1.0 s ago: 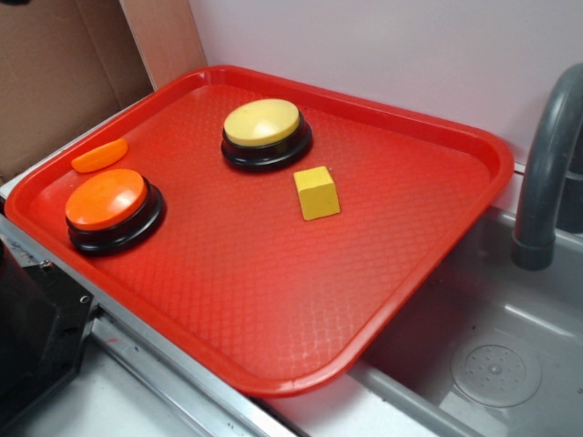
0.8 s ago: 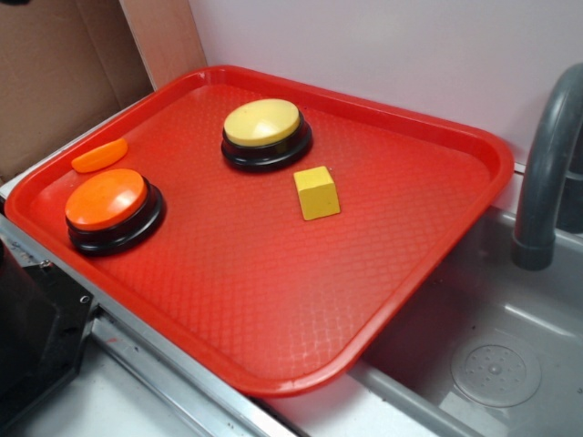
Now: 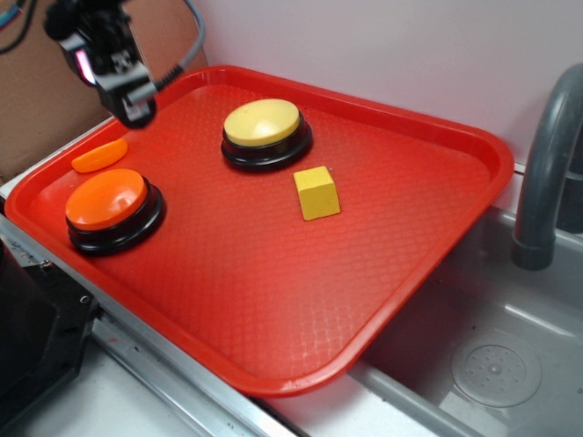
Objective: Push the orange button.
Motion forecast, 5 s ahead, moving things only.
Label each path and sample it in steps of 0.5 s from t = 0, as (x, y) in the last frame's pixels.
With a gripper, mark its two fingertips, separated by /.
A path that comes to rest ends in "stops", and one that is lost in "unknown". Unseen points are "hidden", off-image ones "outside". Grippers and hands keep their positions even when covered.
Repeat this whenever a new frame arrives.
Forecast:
robot's right gripper: (108, 91)/(143, 121) (94, 146)/(130, 177) (90, 166)/(127, 192) (91, 170)/(132, 195) (85, 148)/(127, 172) (92, 170)/(134, 193) (101, 175)/(141, 196) (69, 117)/(112, 137) (59, 106)/(102, 126) (55, 87)/(95, 108) (42, 78)/(83, 95)

